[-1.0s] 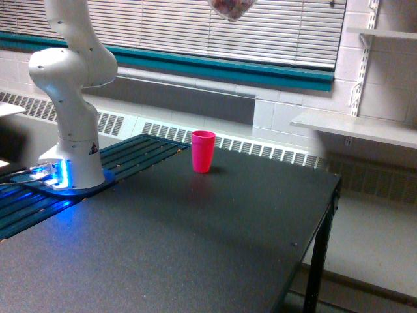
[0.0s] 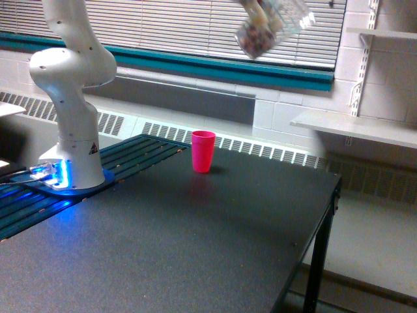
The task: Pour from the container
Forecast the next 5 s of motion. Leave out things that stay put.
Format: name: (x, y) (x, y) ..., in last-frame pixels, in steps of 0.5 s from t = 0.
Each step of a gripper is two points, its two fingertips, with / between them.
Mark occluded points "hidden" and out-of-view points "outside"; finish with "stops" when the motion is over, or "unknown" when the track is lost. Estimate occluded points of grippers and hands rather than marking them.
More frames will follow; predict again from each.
clear plastic cup: (275, 25) (279, 42) (283, 59) (270, 63) (255, 65) (232, 73) (216, 80) (208, 88) (202, 94) (195, 99) (187, 102)
small colorful beads: (257, 42) (262, 57) (267, 72) (257, 74) (244, 77) (222, 83) (205, 89) (196, 97) (191, 102) (185, 106) (176, 109)
gripper: (267, 34)/(268, 35) (280, 61)/(281, 62) (278, 70)/(277, 71) (267, 72)/(266, 72) (253, 73)/(252, 73) (231, 79)/(230, 79) (214, 85)/(213, 85) (206, 93)/(205, 93) (200, 101)/(199, 100) (194, 104)/(193, 103) (185, 108)/(184, 107)

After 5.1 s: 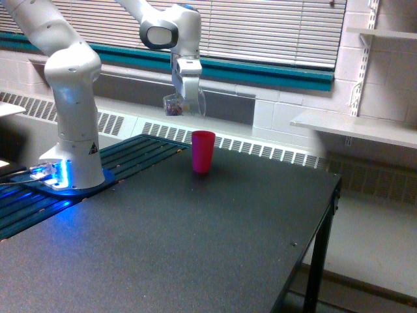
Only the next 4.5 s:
clear plastic cup: (185, 103) (182, 106) (181, 111) (185, 115) (191, 117) (190, 117) (186, 117) (185, 118) (187, 120) (190, 119)
small colorful beads: (174, 110) (171, 112) (170, 116) (174, 119) (179, 120) (179, 120) (176, 120) (180, 123) (196, 129) hidden
gripper: (184, 108)/(183, 107) (180, 110)/(179, 109) (179, 116)/(178, 115) (182, 119)/(182, 118) (188, 120)/(187, 119) (187, 121)/(187, 120) (183, 120)/(183, 119) (182, 122)/(181, 121) (185, 123)/(185, 122) (188, 123)/(187, 122)

